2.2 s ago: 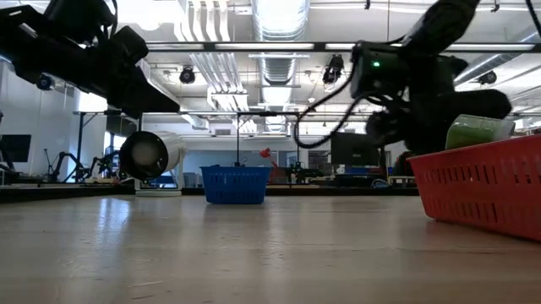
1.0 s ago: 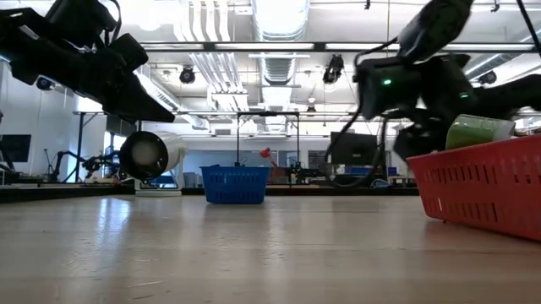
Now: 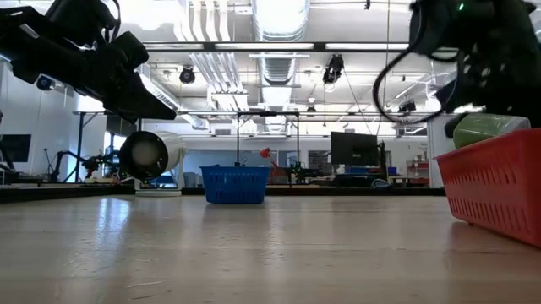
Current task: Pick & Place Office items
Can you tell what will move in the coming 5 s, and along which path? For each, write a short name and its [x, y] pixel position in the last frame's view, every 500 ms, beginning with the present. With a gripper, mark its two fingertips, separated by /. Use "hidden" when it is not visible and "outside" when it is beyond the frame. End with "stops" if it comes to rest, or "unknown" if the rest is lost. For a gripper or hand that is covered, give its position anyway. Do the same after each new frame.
grey and black stapler: hidden hidden hidden hidden hidden hidden [478, 59] hidden [415, 8] [432, 19] [434, 31]
right gripper: [511, 176]/[524, 173] [518, 163]/[539, 160] [523, 176]/[539, 176] [537, 189]/[539, 189] [539, 199]/[539, 199] [512, 135]/[524, 137] [469, 56]/[499, 61] outside [407, 3]/[418, 1] [425, 15]/[433, 13] [426, 28]/[433, 25]

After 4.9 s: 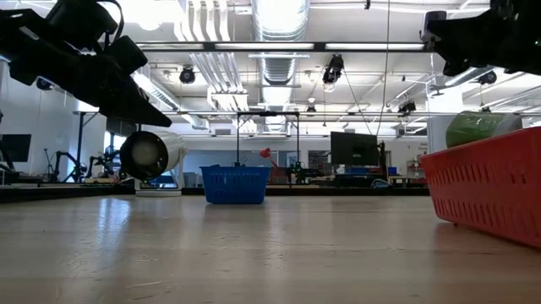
grey and black stapler: [434, 30] [434, 33] [424, 19] [414, 5] [456, 5] [484, 38] [504, 78] [524, 119] [531, 128] [535, 129] [536, 129]
left gripper: [172, 124]/[168, 122] [172, 124]/[168, 122] [170, 128]/[166, 125] [168, 131]/[164, 129] [167, 131]/[164, 129] [168, 131]/[164, 128] [168, 130]/[164, 128] [168, 130]/[165, 128] [169, 129]/[165, 127] [169, 129]/[166, 126] [166, 94]/[162, 91]
right gripper: [426, 27]/[434, 25] [425, 30]/[433, 27] [414, 16]/[425, 15] [404, 3]/[417, 2] [446, 0]/[470, 0] [473, 34]/[499, 34] [495, 77]/[518, 76] [516, 120]/[537, 118] [502, 107]/[532, 99] [480, 80]/[520, 64] outside

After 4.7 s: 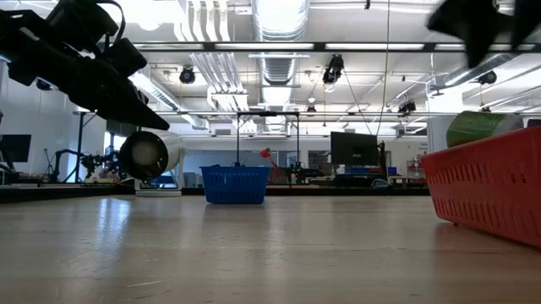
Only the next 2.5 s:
left gripper: [169, 128]/[166, 126] [164, 70]/[160, 68] [152, 46]/[149, 44] [140, 47]/[137, 44] [143, 59]/[139, 56] [146, 75]/[143, 73]
right gripper: [472, 69]/[516, 51] outside outside [403, 34]/[409, 33] [406, 49]/[411, 48] [406, 58]/[411, 57]

